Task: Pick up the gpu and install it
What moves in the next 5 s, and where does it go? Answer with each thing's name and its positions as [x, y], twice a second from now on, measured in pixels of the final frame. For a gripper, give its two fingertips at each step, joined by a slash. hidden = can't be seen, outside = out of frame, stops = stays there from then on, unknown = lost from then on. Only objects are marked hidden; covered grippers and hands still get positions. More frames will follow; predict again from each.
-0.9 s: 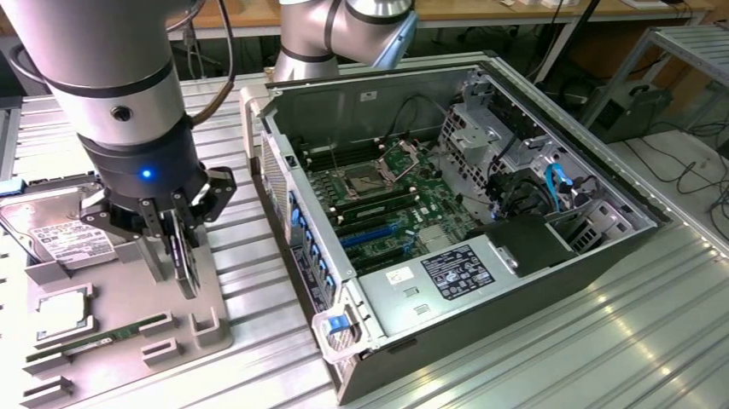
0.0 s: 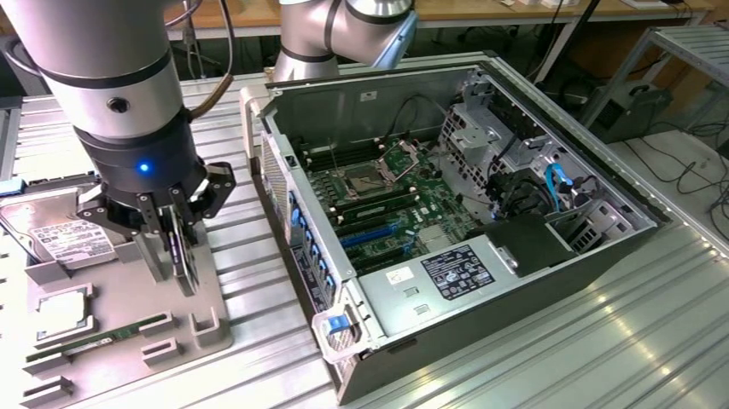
graphics card with fan: [179, 245] [178, 244] [177, 242] [176, 241] [176, 239] [175, 237] [174, 235] [173, 232] [172, 229] [171, 225] [169, 222]
gripper: [191, 239]/[173, 244] [191, 238]/[172, 242] [190, 236]/[171, 241] [190, 235]/[171, 239] [189, 233]/[170, 238] [188, 231]/[169, 236] [188, 229]/[168, 234] [187, 226]/[167, 231] [186, 223]/[166, 228] [185, 220]/[165, 225] [184, 217]/[163, 222]

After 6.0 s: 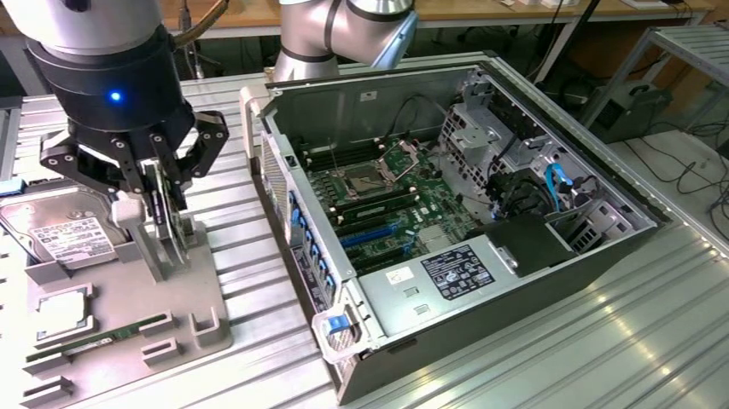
graphics card with fan: [164, 208] [160, 198] [157, 187] [153, 177] [147, 162] [144, 152] [142, 146] [142, 142] [147, 141] [151, 140] [155, 139]
gripper: [179, 204]/[158, 208] [173, 186]/[151, 191] [171, 178]/[147, 183] [169, 175]/[146, 179] [164, 161]/[140, 165] [161, 151]/[136, 155] [159, 144]/[133, 148] [158, 143]/[133, 148] [161, 143]/[135, 147] [165, 142]/[139, 147] [172, 141]/[147, 145]

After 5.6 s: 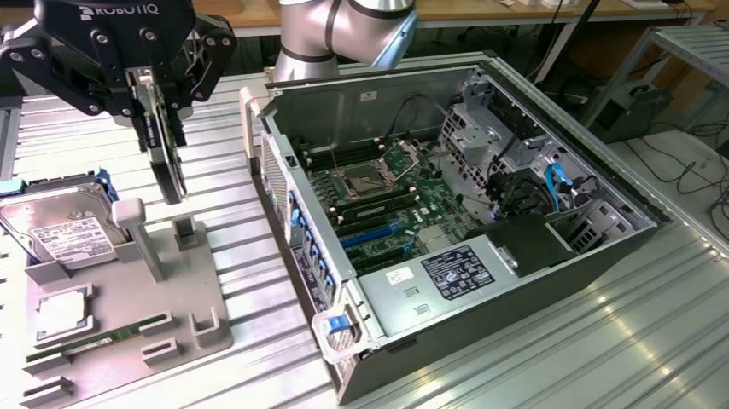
graphics card with fan: [161, 137] [168, 135] [176, 134] [185, 132] [194, 131] [203, 130] [211, 129] [221, 128] [229, 127] [236, 126] [244, 125]
gripper: [178, 140]/[154, 144] [184, 139]/[159, 143] [192, 138]/[167, 142] [199, 137]/[175, 141] [208, 136]/[185, 140] [214, 135]/[191, 139] [220, 134]/[198, 138] [229, 132]/[207, 136] [235, 131]/[213, 135] [241, 131]/[219, 134] [249, 129]/[228, 133]

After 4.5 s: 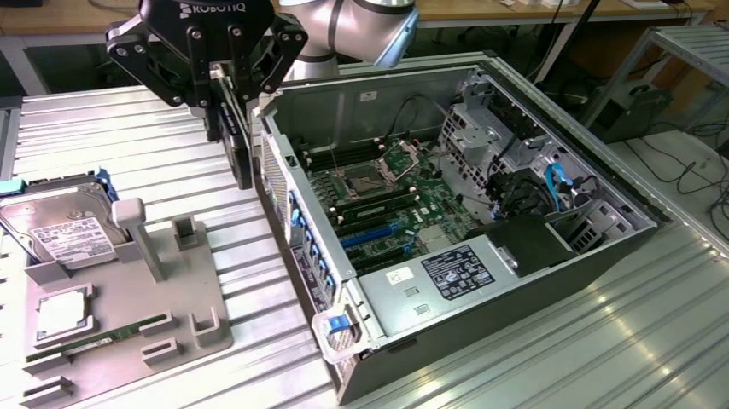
graphics card with fan: [236, 126] [244, 125] [252, 124] [259, 124] [265, 123] [272, 122] [279, 121] [286, 121] [293, 120] [299, 119] [304, 119]
gripper: [241, 131]/[219, 134] [249, 129]/[228, 133] [256, 128]/[235, 132] [263, 127]/[242, 131] [268, 126]/[248, 130] [275, 125]/[255, 129] [281, 124]/[261, 128] [286, 123]/[266, 127] [294, 122]/[275, 126] [299, 121]/[280, 125] [304, 121]/[285, 124]

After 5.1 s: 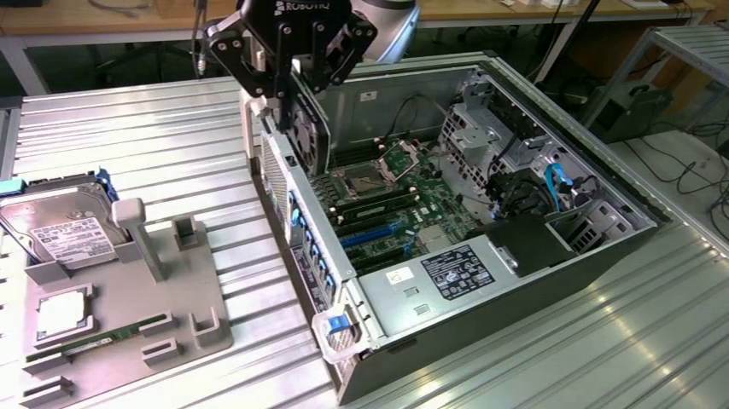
graphics card with fan: [305, 119] [312, 118] [319, 118] [325, 117] [330, 117] [337, 116] [343, 115] [349, 115] [353, 114] [358, 113] [364, 113]
gripper: [305, 121]/[286, 124] [311, 120]/[293, 124] [317, 119]/[299, 123] [322, 119]/[304, 122] [329, 118]/[311, 121] [334, 117]/[316, 121] [340, 116]/[322, 120] [344, 116]/[327, 119] [348, 115]/[331, 119] [353, 114]/[336, 118] [358, 114]/[342, 117]

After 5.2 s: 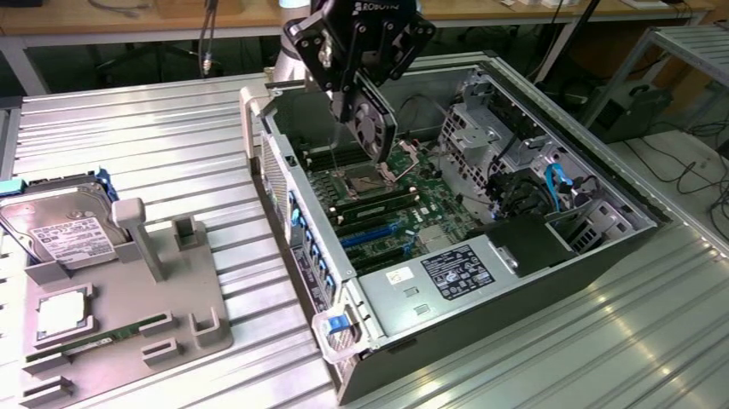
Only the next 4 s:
graphics card with fan: [367, 112] [373, 112] [380, 111] [392, 110] [403, 108] [415, 107] [427, 106] [439, 105] [451, 105]
gripper: [359, 113]/[343, 117] [366, 112]/[350, 116] [374, 112]/[358, 115] [383, 110]/[368, 114] [394, 109]/[378, 112] [403, 108]/[388, 111] [415, 106]/[400, 110] [428, 105]/[414, 108] [442, 103]/[428, 106]

